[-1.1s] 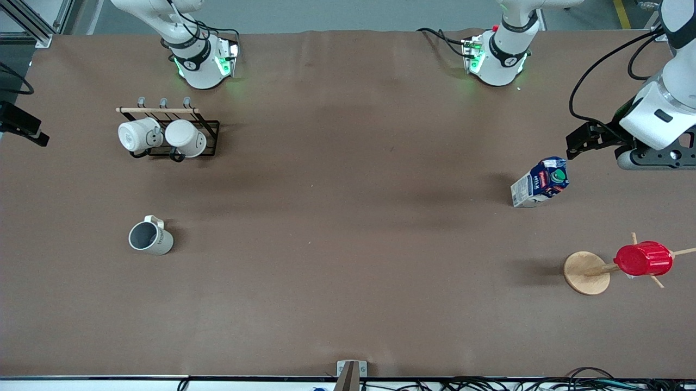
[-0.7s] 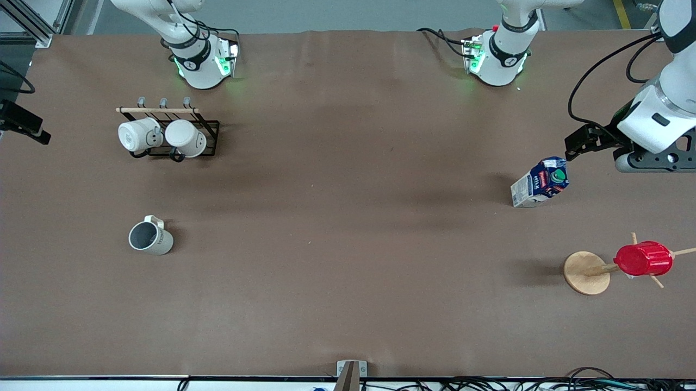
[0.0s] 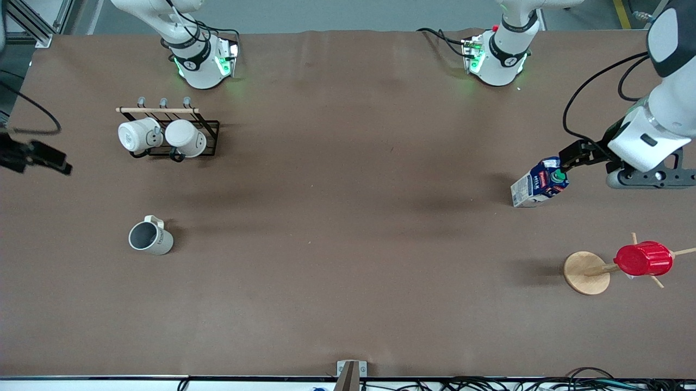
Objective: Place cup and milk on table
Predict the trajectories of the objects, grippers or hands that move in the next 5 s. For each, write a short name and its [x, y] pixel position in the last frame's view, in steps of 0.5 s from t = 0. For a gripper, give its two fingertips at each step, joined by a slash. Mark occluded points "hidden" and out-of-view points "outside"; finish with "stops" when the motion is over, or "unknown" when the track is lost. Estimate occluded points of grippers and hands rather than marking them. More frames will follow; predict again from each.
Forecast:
grey mug: [151, 236] [151, 236] [151, 236] [151, 236] [151, 236] [159, 232] [237, 213] [314, 203] [337, 205] stops
blue and white milk carton: [539, 182] [539, 182] [539, 182] [539, 182] [539, 182] [539, 182] [539, 183] [539, 186] [541, 197] [523, 219] [476, 227]
robot's left gripper: [563, 169]/[606, 169] [549, 188]/[586, 187] [549, 197]/[582, 195] [545, 195]/[577, 193] [541, 188]/[572, 186] [535, 180]/[565, 179] [538, 180]/[557, 180] [542, 181]/[554, 180] [553, 190]/[558, 190] [534, 213]/[538, 213] [479, 222]/[483, 223]
robot's right gripper: [25, 167]/[67, 169] [80, 223]/[115, 223] [107, 235]/[139, 235] [118, 238]/[147, 238] [131, 240]/[140, 240] [141, 235]/[143, 235] [225, 213]/[227, 213] [303, 203]/[304, 204] [325, 205]/[327, 205] [320, 204]/[334, 205] [271, 214]/[304, 219]

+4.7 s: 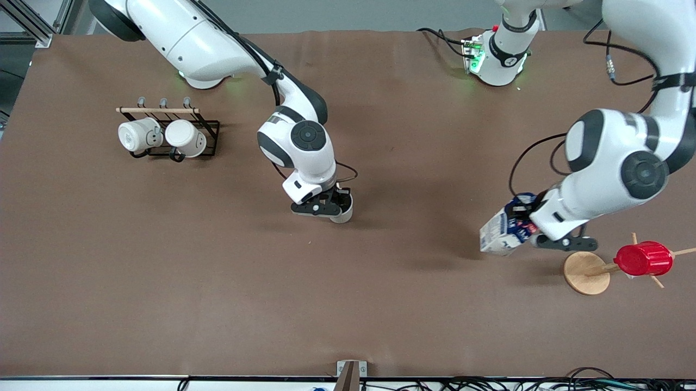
blue and white milk carton: [509, 225] [462, 228] [420, 223] [381, 217] [376, 207] hidden hidden [374, 200] stops
robot's left gripper: [518, 218]/[522, 219] [469, 222]/[473, 222] [412, 212]/[416, 212] [386, 206]/[389, 205] [380, 197]/[383, 197] [378, 192]/[382, 192] [369, 191]/[385, 190] [366, 193]/[401, 190] [468, 171]/[508, 162] [526, 161]/[568, 159] [565, 167]/[609, 167]
robot's right gripper: [317, 205]/[338, 207] [228, 213]/[264, 221] [82, 203]/[122, 215] [21, 143]/[62, 151] [25, 146]/[68, 150] stops

